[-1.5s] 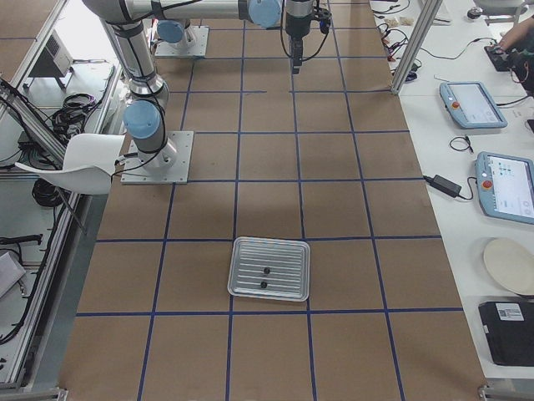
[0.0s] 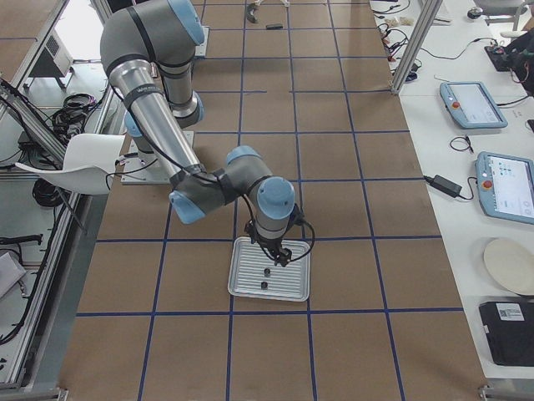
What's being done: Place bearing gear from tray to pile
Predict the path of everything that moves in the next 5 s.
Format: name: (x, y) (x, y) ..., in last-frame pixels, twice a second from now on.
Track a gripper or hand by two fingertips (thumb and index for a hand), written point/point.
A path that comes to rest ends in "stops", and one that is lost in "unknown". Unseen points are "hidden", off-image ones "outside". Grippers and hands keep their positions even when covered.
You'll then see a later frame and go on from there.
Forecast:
small black bearing gear: (264, 285) hidden hidden hidden (272, 211) (276, 178) (283, 124) (289, 78) (289, 88) hidden hidden
hand on the right: outside outside outside outside outside outside outside outside (517, 50)/(510, 49) (511, 51)/(503, 49) (504, 51)/(496, 49)
robot's left gripper: outside outside outside outside outside outside outside outside outside outside outside/(286, 5)
robot's right gripper: (256, 244)/(277, 264) (254, 277)/(279, 288) (255, 280)/(276, 289) (263, 286)/(269, 289) (264, 244)/(271, 248) (276, 153)/(281, 158) (284, 97)/(286, 102) (289, 75)/(289, 79) (286, 76)/(285, 83) (291, 70)/(292, 85) (286, 92)/(292, 110)

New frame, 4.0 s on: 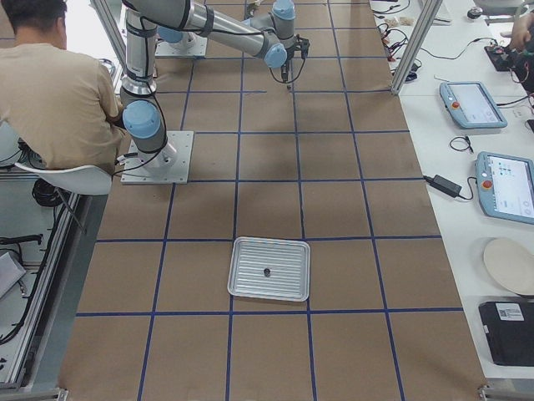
small black bearing gear: (289, 88) hidden hidden hidden (289, 88) (289, 88) (290, 85) (291, 80) (293, 74) (295, 52) hidden
hand on the right: (517, 50)/(510, 49) (511, 51)/(503, 49) (504, 51)/(496, 49) stops
robot's left gripper: outside outside outside/(285, 3) (291, 39)/(292, 50) (291, 67)/(292, 79) (290, 80)/(292, 91) (287, 86)/(289, 95) (288, 89)/(289, 92) (292, 72)/(292, 75) (292, 35)/(292, 38) (286, 14)/(286, 17)
robot's right gripper: (286, 76)/(285, 82) (291, 70)/(291, 85) (287, 91)/(292, 108) (269, 149)/(279, 168) (259, 219)/(271, 240) (255, 260)/(267, 278) (257, 263)/(268, 280) (261, 264)/(271, 278) (264, 268)/(271, 278) (271, 263)/(275, 269) (277, 185)/(279, 191)

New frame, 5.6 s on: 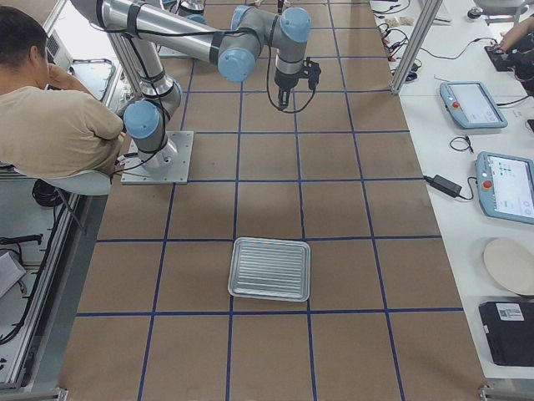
small black bearing gear: (281, 109) (284, 97) (287, 86) (286, 89) (285, 91) (285, 91) (285, 91) (284, 93) (284, 94) hidden hidden
robot's left gripper: (279, 11)/(278, 15) (288, 0)/(286, 9) (296, 0)/(295, 10) (297, 10)/(297, 20) (297, 35)/(298, 46) (289, 71)/(291, 82) (283, 84)/(285, 97) (283, 89)/(284, 98) (282, 92)/(283, 97) (287, 84)/(287, 87) (291, 46)/(291, 49)
robot's right gripper: (282, 104)/(281, 109) (288, 80)/(287, 84) (289, 79)/(288, 85) (299, 70)/(296, 86) (295, 68)/(294, 85) (294, 60)/(291, 77) (299, 49)/(298, 66) stops

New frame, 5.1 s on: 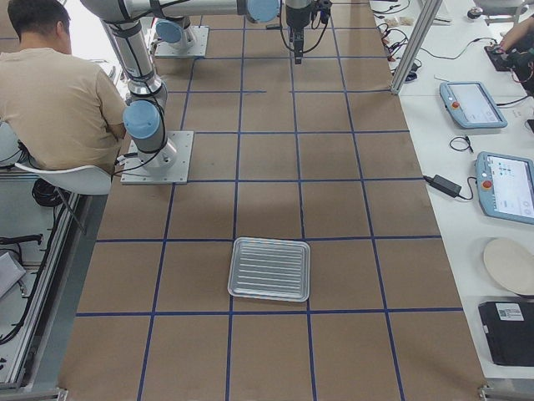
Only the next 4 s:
robot's left gripper: (291, 40)/(290, 43) (284, 19)/(283, 21) (283, 17)/(282, 19) (282, 18)/(282, 20) (280, 17)/(280, 19) (279, 15)/(279, 17) (279, 16)/(279, 18) (279, 12)/(278, 18) (287, 5)/(286, 13)

